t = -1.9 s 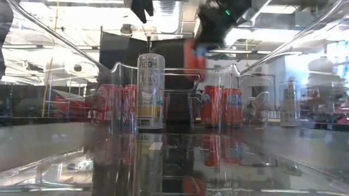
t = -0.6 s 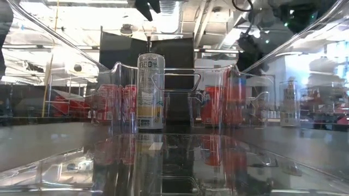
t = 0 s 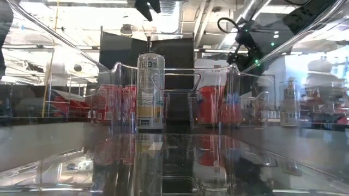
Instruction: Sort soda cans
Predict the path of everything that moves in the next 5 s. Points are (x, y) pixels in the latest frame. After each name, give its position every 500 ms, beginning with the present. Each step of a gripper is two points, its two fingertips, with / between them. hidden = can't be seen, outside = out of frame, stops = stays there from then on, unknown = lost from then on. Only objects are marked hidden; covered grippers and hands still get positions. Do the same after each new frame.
tall white Celsius can: (151, 91) (151, 91) (151, 91) (151, 91) (149, 91) (153, 69) (169, 22) (159, 8) (162, 31) (162, 67) (161, 75)
robot's left gripper: (151, 20)/(159, 13) (146, 19)/(149, 9) (163, 25)/(163, 8) (155, 60)/(157, 48) (152, 73)/(156, 65) (154, 61)/(157, 53) outside outside (167, 11)/outside (170, 45)/(169, 31) (176, 47)/(178, 33)
robot's right gripper: (221, 96)/(228, 98) (224, 73)/(233, 81) (232, 33)/(239, 49) (234, 30)/(239, 48) (234, 30)/(239, 49) (237, 34)/(242, 53) (243, 40)/(247, 59) (240, 40)/(245, 60) (243, 19)/(247, 49) (257, 11)/(260, 44) (269, 17)/(272, 49)

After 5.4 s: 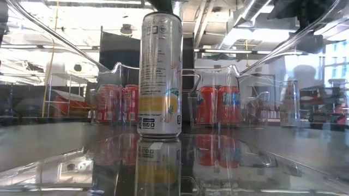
robot's left gripper: (172, 20)/outside outside outside outside outside outside outside outside outside outside outside
robot's right gripper: (270, 16)/(275, 50) (292, 9)/(299, 38) outside outside outside outside outside outside outside outside outside

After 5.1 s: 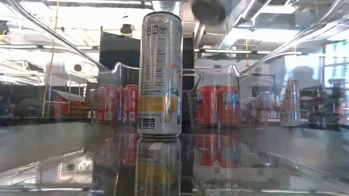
tall white Celsius can: (213, 1) (210, 26) (207, 52) (204, 77) (207, 76) stops
robot's left gripper: outside outside outside outside outside outside outside outside (144, 0)/outside (144, 8)/(154, 3) (141, 5)/(149, 0)
robot's right gripper: outside outside/(226, 4) (219, 29)/(208, 43) (212, 34)/(202, 47) (211, 6)/(203, 29) outside/(225, 5) (220, 10)/(236, 19) (248, 45)/(265, 45) (264, 66)/(283, 65) (268, 81)/(288, 76) (272, 88)/(292, 81)

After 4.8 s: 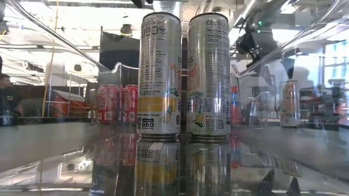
robot's left gripper: (141, 8)/(150, 3) outside outside outside outside outside outside outside outside outside outside
robot's right gripper: (272, 85)/(292, 79) (271, 91)/(292, 84) (262, 85)/(281, 78) (253, 82)/(270, 80) (227, 46)/(235, 59) outside outside (261, 10)/(277, 30) (254, 66)/(273, 65) (270, 73)/(291, 69) (277, 90)/(299, 84)

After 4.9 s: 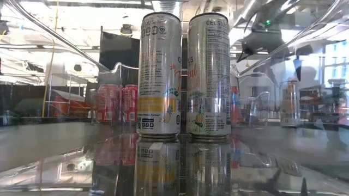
tall white Celsius can: (290, 104) (290, 104) (290, 104) (287, 98) (284, 85) (284, 78) (285, 88) (282, 82) (274, 49) (265, 17) hidden
robot's right gripper: (279, 87)/(301, 81) (278, 91)/(300, 86) (278, 91)/(298, 87) (276, 90)/(293, 87) (275, 78)/(292, 75) (272, 61)/(289, 60) (276, 69)/(289, 66) (280, 69)/(293, 67) (270, 46)/(277, 50) outside outside

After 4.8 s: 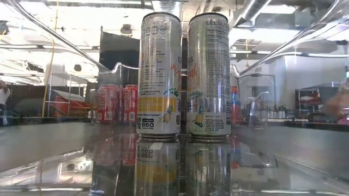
tall white Celsius can: hidden hidden hidden (228, 63) (214, 65) (208, 66) (210, 66) (209, 66) (207, 66) stops
robot's right gripper: outside outside outside/(232, 18) outside/(229, 18) outside/(230, 15) outside outside/(174, 4) outside/(187, 2) outside outside outside

